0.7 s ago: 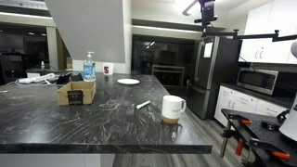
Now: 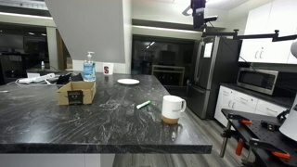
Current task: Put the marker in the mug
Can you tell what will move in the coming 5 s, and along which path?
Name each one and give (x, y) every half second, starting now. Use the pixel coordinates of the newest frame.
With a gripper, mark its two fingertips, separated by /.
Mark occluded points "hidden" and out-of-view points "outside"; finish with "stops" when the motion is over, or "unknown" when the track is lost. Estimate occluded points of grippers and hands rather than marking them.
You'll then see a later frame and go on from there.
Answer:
gripper: (197, 28)/(199, 25) (164, 46)/(169, 46) (146, 61)/(155, 63) (139, 73)/(148, 77) (140, 76)/(150, 80) (139, 78)/(149, 82) (139, 88)/(151, 91) (140, 95)/(152, 98) (141, 97)/(151, 100) (142, 102)/(149, 104) (144, 102)/(146, 103)

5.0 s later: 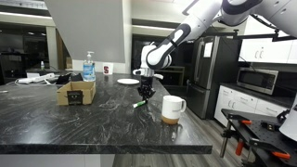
green and white marker: (140, 103) (144, 95) (151, 89) (164, 87) (176, 84) (176, 87) (174, 93) (172, 100) (171, 105) stops
gripper: (144, 102)/(146, 103) (143, 93)/(145, 94) (151, 85)/(154, 85) (165, 81)/(168, 81) (175, 80)/(179, 80) (176, 80)/(179, 80) (177, 87)/(180, 87) (171, 88)/(175, 88) (164, 88)/(174, 89) (160, 82)/(177, 83) (156, 79)/(174, 79)

